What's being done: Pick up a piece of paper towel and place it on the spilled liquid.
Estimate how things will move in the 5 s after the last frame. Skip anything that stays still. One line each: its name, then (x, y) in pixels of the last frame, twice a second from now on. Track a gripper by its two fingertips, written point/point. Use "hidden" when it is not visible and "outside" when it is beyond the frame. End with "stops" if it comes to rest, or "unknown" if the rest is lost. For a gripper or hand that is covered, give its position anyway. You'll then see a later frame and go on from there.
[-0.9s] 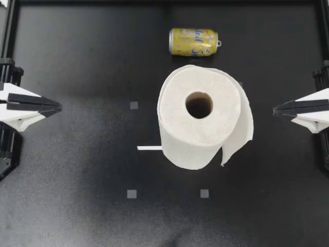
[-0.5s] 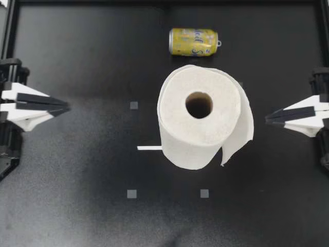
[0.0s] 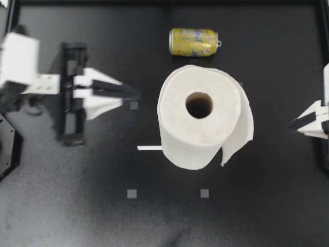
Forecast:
white paper towel sheet: (237, 122) (237, 122) (237, 122) (237, 122) (238, 121) (241, 118) (245, 122) (250, 129) (255, 136) (275, 153) (260, 117)
robot's left gripper: (126, 94)/(126, 97) (174, 90)/(174, 94) (176, 97)/(176, 100) (179, 97)/(179, 100) (179, 97)/(179, 100) (178, 97)/(178, 100) (177, 97)/(177, 101) (171, 99)/(171, 102) (169, 98)/(169, 101) stops
robot's right gripper: (292, 129)/(292, 127) (308, 140)/(309, 138) (262, 162)/(264, 160) (230, 175)/(269, 146) (230, 153)/(273, 132) (233, 128)/(276, 112) (243, 116)/(252, 112) (248, 119)/(249, 119) (279, 135)/(279, 135) (318, 154)/(318, 154) (277, 111)/(277, 111)

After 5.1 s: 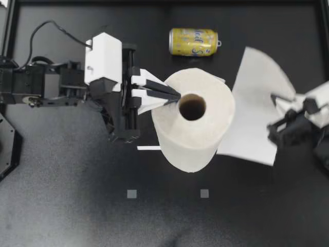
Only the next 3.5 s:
white paper towel sheet: (255, 107) (262, 63) (251, 54) (245, 47) stops
robot's left gripper: (170, 96)/(170, 99) (172, 82)/(172, 85) (162, 77)/(162, 81) (161, 78)/(161, 81) (159, 78)/(160, 81) (155, 78)/(155, 82) (150, 84)/(150, 88) (136, 84)/(137, 87)
robot's right gripper: (277, 96)/(277, 96) (282, 52)/(282, 52) (261, 40)/(261, 40) (251, 29)/(251, 29) (244, 32)/(267, 15) (250, 28)/(278, 10) (238, 70)/(262, 45) (267, 82)/(281, 62)

